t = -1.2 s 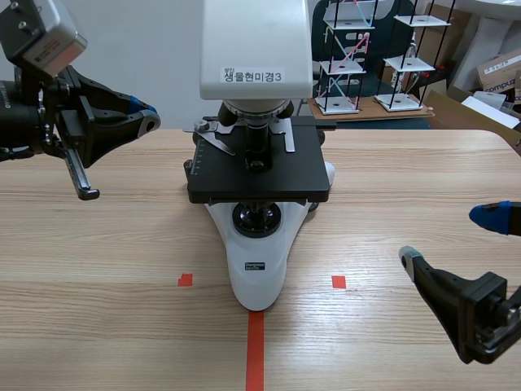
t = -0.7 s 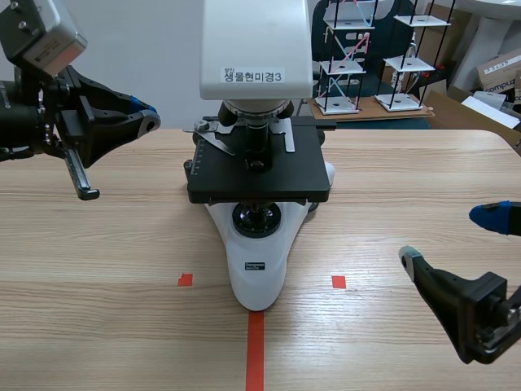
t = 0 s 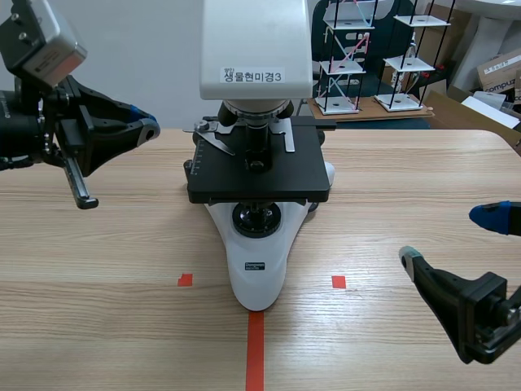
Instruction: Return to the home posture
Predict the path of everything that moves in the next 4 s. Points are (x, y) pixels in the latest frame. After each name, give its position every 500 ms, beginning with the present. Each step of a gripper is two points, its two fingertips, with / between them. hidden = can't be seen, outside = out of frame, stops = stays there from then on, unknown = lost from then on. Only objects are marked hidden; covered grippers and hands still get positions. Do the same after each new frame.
left gripper: (155, 121)/(159, 129) (60, 133)/(87, 165) (0, 166)/(42, 217) (0, 197)/(32, 256) (0, 204)/(29, 264) stops

